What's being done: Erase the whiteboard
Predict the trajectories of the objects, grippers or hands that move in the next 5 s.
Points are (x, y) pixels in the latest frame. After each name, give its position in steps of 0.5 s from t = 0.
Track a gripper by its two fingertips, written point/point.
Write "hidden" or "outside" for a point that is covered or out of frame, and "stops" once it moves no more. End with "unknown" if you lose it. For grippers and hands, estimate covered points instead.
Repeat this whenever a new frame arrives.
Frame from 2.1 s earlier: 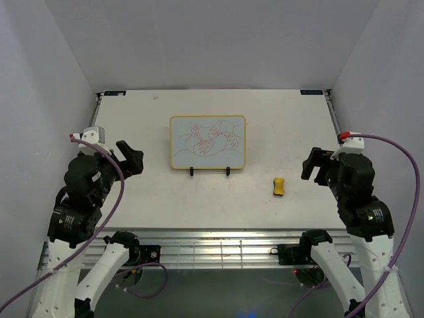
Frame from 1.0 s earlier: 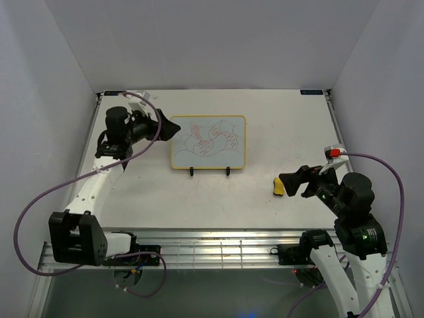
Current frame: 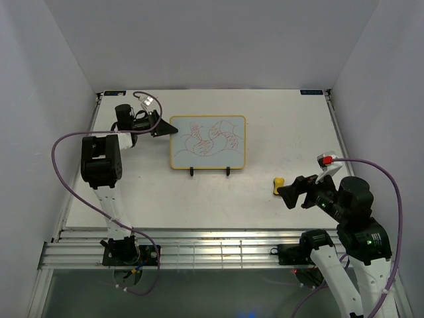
yellow-framed whiteboard: (208, 142) (208, 142) (208, 142) (208, 139) (207, 132) (216, 144) (217, 180) (214, 202) (213, 207) stops
robot's left gripper: (175, 131)/(178, 130) (178, 129)/(179, 129) (181, 129)/(181, 129) (181, 128)/(181, 128) (180, 116)/(180, 116) (187, 124)/(187, 124) (186, 171)/(186, 170) (185, 187)/(185, 187) (184, 191)/(184, 190) stops
robot's right gripper: (278, 187)/(298, 181) (277, 188)/(297, 180) (276, 188)/(297, 180) (276, 189)/(297, 181) (279, 188)/(299, 187) (278, 181)/(299, 186) (276, 180)/(295, 184) (275, 184)/(291, 186) (273, 182)/(284, 183) stops

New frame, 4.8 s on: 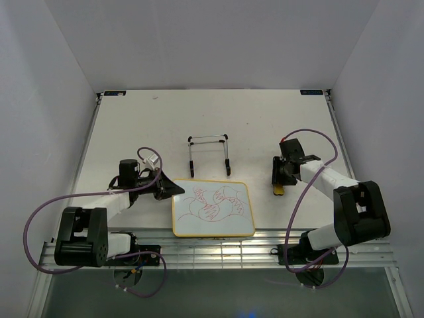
yellow bone-shaped eraser: (279, 187) (279, 187) (274, 187) (220, 196) (188, 206) (199, 199) (200, 195) (194, 189) (204, 189) (202, 193) (207, 196)
robot's right gripper: (273, 183)/(282, 183) (274, 184)/(282, 185) (272, 185)/(279, 185) (214, 192)/(220, 189) (178, 206)/(183, 202) (193, 197)/(199, 194) (195, 196)/(201, 192) (188, 184)/(193, 181) (196, 189)/(201, 185) (207, 189)/(213, 186) (194, 195)/(199, 192)

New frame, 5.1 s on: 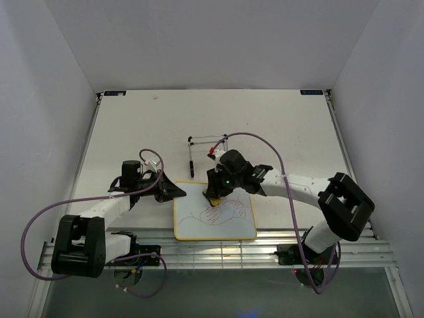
yellow bone-shaped eraser: (212, 197) (240, 193) (221, 199) (221, 201) (245, 201) (205, 210) (207, 213) (234, 210) (231, 215) (189, 224) (205, 220)
robot's right gripper: (208, 195)/(213, 192) (237, 190)/(243, 189) (206, 198)/(212, 195) (227, 198)/(233, 197) (243, 197)/(248, 197) (204, 207)/(209, 205) (194, 211)/(200, 208) (241, 205)/(247, 205) (229, 211)/(235, 209) (180, 224)/(186, 220) (200, 216)/(206, 213)

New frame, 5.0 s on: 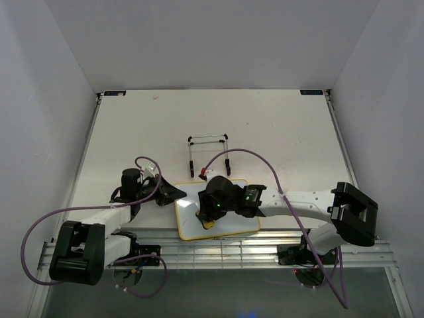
yellow bone-shaped eraser: (206, 219) (185, 223) (195, 223) (206, 219) (247, 205) (250, 207) (246, 212) (246, 213) (254, 195) (264, 180) (271, 187)
robot's right gripper: (200, 217)/(205, 214) (178, 222)/(183, 217) (189, 222)/(195, 217) (203, 216)/(208, 213) (244, 202)/(249, 202) (247, 204)/(253, 204) (242, 210)/(247, 209) (244, 212)/(250, 212) (250, 198)/(256, 198) (260, 176)/(266, 176) (270, 186)/(278, 187)

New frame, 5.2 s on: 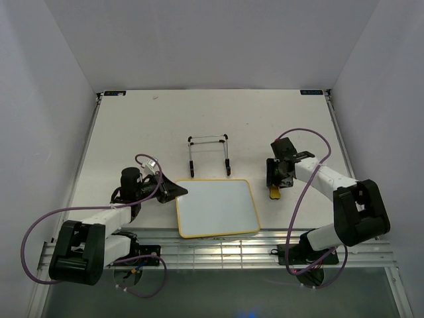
yellow-framed whiteboard: (217, 207) (217, 204) (222, 177) (222, 151) (214, 135) (211, 136) (211, 138) (210, 141) stops
robot's left gripper: (187, 191)/(187, 191) (188, 188)/(188, 188) (191, 167)/(191, 166) (197, 128)/(197, 128) (187, 117)/(187, 117) (184, 123)/(184, 123) (183, 125)/(183, 125) (182, 128)/(182, 128) (180, 131)/(180, 131) (175, 132)/(176, 134) (137, 127)/(146, 123)
robot's right gripper: (269, 186)/(280, 186) (270, 184)/(285, 185) (272, 179)/(288, 180) (272, 182)/(289, 182) (271, 184)/(287, 184) (270, 184)/(287, 184) (270, 184)/(286, 184) (270, 184)/(286, 184) (269, 184)/(286, 183) (268, 183)/(285, 183) (269, 176)/(289, 176)

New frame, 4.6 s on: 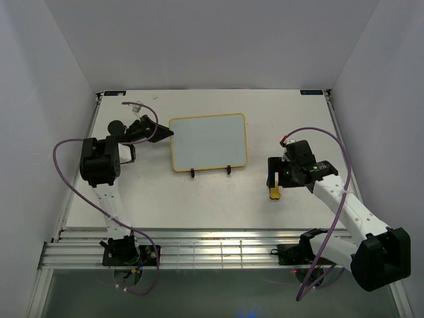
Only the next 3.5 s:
robot's left gripper: (170, 129)/(173, 132) (127, 125)/(137, 118) (117, 141)/(134, 131) (112, 163)/(135, 156) (104, 172)/(128, 163) (108, 171)/(132, 164) (111, 169)/(134, 162) (113, 169)/(136, 163)
robot's right gripper: (268, 183)/(286, 183) (269, 176)/(290, 176) (276, 162)/(298, 163) (291, 165)/(316, 166) (301, 174)/(327, 175) (303, 174)/(329, 175) stops

